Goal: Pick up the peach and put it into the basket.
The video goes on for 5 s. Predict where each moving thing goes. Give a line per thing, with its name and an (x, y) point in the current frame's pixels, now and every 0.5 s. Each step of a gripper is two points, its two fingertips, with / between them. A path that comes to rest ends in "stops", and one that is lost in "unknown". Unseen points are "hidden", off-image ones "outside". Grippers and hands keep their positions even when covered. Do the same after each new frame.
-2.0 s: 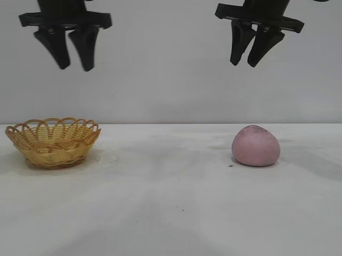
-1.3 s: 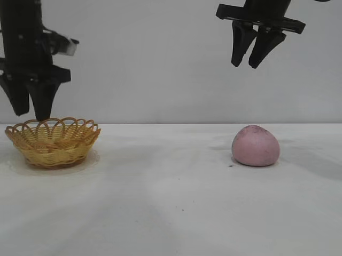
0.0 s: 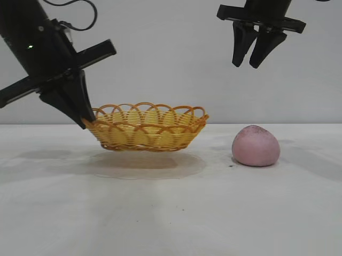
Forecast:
yellow wicker basket: (146, 127) (148, 138) (145, 144) (143, 148) stops
pink peach: (256, 146) (256, 146) (256, 146) (256, 146) (256, 146) (256, 146) (256, 146) (256, 146) (256, 146) (255, 150) (217, 91)
left gripper: (85, 128)/(93, 121) (83, 132)/(96, 124) (74, 126)/(97, 115) (48, 118)/(79, 107) outside outside outside outside outside outside outside
right gripper: (236, 66)/(254, 68) (236, 67)/(254, 69) (236, 69)/(254, 71) (236, 71)/(254, 73) (234, 71)/(252, 73) (232, 71)/(249, 73) (226, 70)/(244, 73) (227, 77)/(246, 79) (242, 100)/(261, 103) (247, 142)/(258, 141) (209, 80)/(218, 78)

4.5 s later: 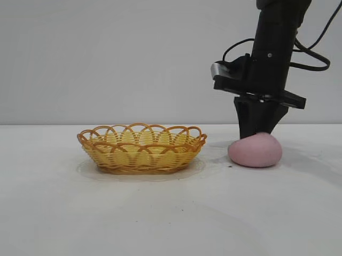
pink peach: (255, 150) (215, 88) (160, 118) (156, 139) stops
right gripper: (247, 143)/(258, 143) (207, 78)/(216, 76) (153, 105)/(164, 101) (134, 102)/(166, 107) (195, 54)/(224, 60) (287, 59)/(312, 62) outside outside outside outside outside

